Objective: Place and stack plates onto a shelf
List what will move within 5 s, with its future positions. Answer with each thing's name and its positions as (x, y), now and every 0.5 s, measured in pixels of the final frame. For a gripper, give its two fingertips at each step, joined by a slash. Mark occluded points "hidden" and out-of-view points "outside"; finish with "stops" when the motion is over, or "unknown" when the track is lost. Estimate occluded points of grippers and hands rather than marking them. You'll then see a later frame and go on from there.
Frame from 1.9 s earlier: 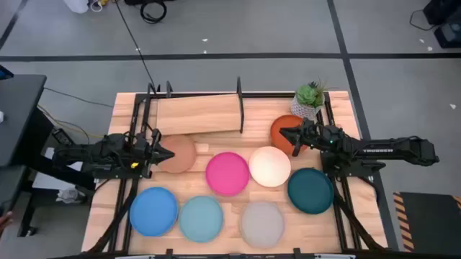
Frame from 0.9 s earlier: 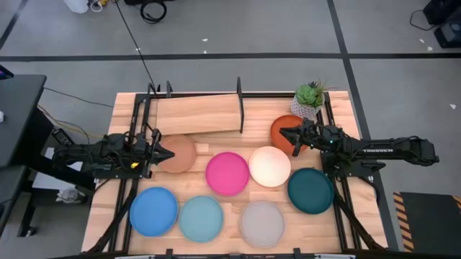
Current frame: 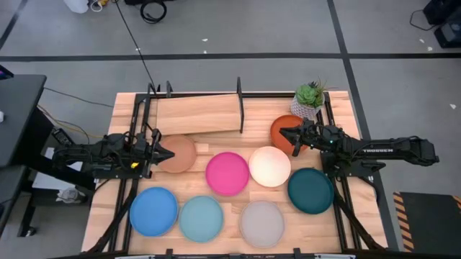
orange plate: (290, 135) (290, 135) (290, 135) (290, 135) (290, 135) (290, 135) (290, 135) (290, 135) (290, 134) (279, 138) (264, 142)
robot's left gripper: (175, 154)/(175, 156) (174, 152)/(174, 153) (184, 145)/(184, 146) (184, 143)/(184, 144) (184, 143)/(184, 144) (183, 136)/(183, 137) (182, 134)/(183, 140) (181, 136)/(182, 142) (181, 136)/(182, 142) (181, 136)/(182, 142) (178, 132)/(179, 138)
robot's right gripper: (279, 130)/(280, 128) (279, 129)/(280, 128) (279, 130)/(280, 128) (278, 133)/(278, 131) (275, 134)/(276, 132) (279, 149)/(280, 146) (294, 159)/(295, 150) (295, 157)/(296, 150) (297, 154)/(297, 151) (294, 150)/(294, 149) (275, 162)/(275, 161)

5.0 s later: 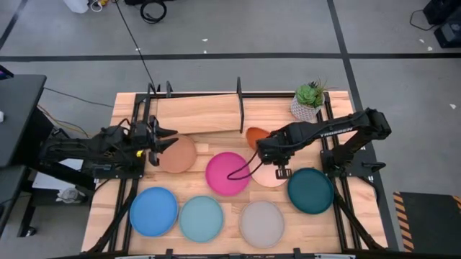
orange plate: (264, 142) (244, 155) (236, 164) (231, 167) (229, 167) (228, 167) (228, 165) (222, 160) (218, 146) (215, 131) (212, 119)
robot's left gripper: (178, 132)/(179, 138) (187, 143)/(186, 150) (210, 151)/(207, 164) (223, 166)/(217, 179) (221, 169)/(219, 174) (221, 170)/(220, 173) (222, 167)/(221, 171) (212, 151)/(209, 165) (190, 134)/(191, 149) (177, 121)/(180, 135) (184, 122)/(188, 136)
robot's right gripper: (275, 162)/(275, 161) (263, 171)/(262, 170) (260, 178)/(259, 177) (255, 181)/(255, 180) (253, 180)/(252, 179) (252, 180)/(248, 174) (249, 175)/(248, 174) (244, 170)/(243, 169) (231, 162)/(230, 160) (223, 141)/(223, 139) (226, 130)/(226, 128)

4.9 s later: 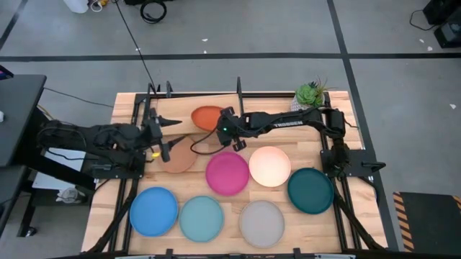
orange plate: (212, 119) (214, 119) (216, 119) (216, 118) (216, 118) (216, 118) (217, 115) (217, 111) stops
robot's left gripper: (182, 122)/(187, 135) (184, 123)/(189, 136) (184, 123)/(188, 137) (184, 124)/(188, 138) (184, 125)/(188, 138) (182, 123)/(186, 136) (179, 120)/(183, 134) (179, 120)/(183, 134) (179, 124)/(182, 137) (186, 141)/(186, 155) (206, 164)/(204, 177)
robot's right gripper: (226, 130)/(226, 129) (229, 132)/(228, 128) (230, 131)/(229, 125) (232, 133)/(232, 127) (221, 144)/(219, 139) (214, 150)/(212, 146) (215, 138)/(214, 135) (218, 133)/(217, 130) (220, 140)/(219, 137) (239, 161)/(239, 158) (253, 163)/(253, 160)

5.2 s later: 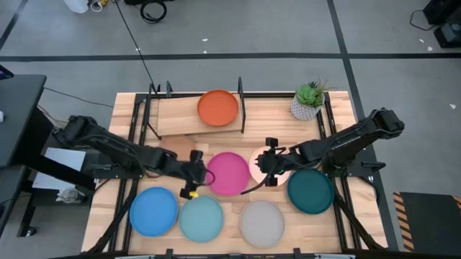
pink plate: (228, 173) (228, 173) (226, 172) (220, 167) (219, 170) (215, 155) (215, 138) (217, 121) (218, 105) stops
robot's left gripper: (208, 172)/(205, 184) (212, 182)/(209, 190) (211, 181)/(208, 186) (208, 182)/(208, 182) (207, 188)/(207, 188) (204, 174)/(204, 174) (206, 153)/(206, 153) (212, 134)/(212, 134) (214, 122)/(214, 122) stops
robot's right gripper: (256, 163)/(256, 160) (250, 174)/(249, 170) (247, 176)/(247, 172) (247, 175)/(247, 172) (248, 174)/(247, 171) (250, 170)/(250, 167) (250, 170)/(250, 167) (250, 170)/(250, 167) (250, 171)/(250, 167) (260, 178)/(260, 173) (273, 190)/(271, 180)

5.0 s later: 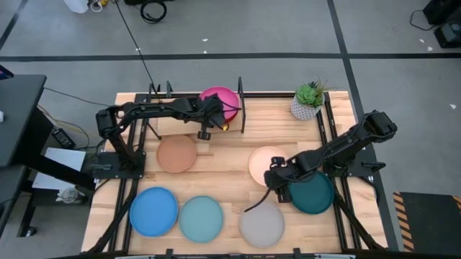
robot's left gripper: (215, 121)/(215, 121) (214, 123)/(214, 123) (213, 122)/(213, 123) (214, 121)/(213, 126) (216, 117)/(215, 124) (214, 109)/(214, 116) (217, 114)/(217, 120) (217, 104)/(218, 111) (218, 111)/(218, 118) (218, 116)/(218, 122) (218, 115)/(218, 121)
robot's right gripper: (273, 190)/(271, 180) (275, 188)/(275, 181) (277, 186)/(276, 182) (277, 186)/(277, 184) (277, 187)/(277, 186) (273, 190)/(272, 189) (273, 191)/(273, 188) (274, 191)/(273, 183) (275, 190)/(274, 183) (276, 192)/(275, 184) (277, 189)/(277, 188)

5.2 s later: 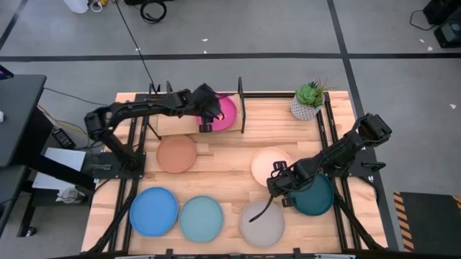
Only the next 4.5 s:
cream plate: (272, 167) (261, 167) (252, 161) (242, 161) (240, 161) (238, 162) (234, 161) (225, 150) (215, 128) (215, 114)
robot's left gripper: (217, 109)/(217, 116) (220, 124)/(219, 132) (223, 149)/(220, 157) (224, 162)/(221, 169) (227, 161)/(224, 168) (225, 165)/(223, 168) (223, 166)/(222, 169) (213, 156)/(212, 158) (207, 137)/(206, 140) (210, 122)/(209, 125)
robot's right gripper: (277, 188)/(277, 188) (270, 187)/(269, 187) (260, 182)/(260, 182) (252, 181)/(252, 181) (249, 182)/(249, 182) (248, 183)/(247, 181) (252, 177)/(250, 170) (261, 171)/(261, 163) stops

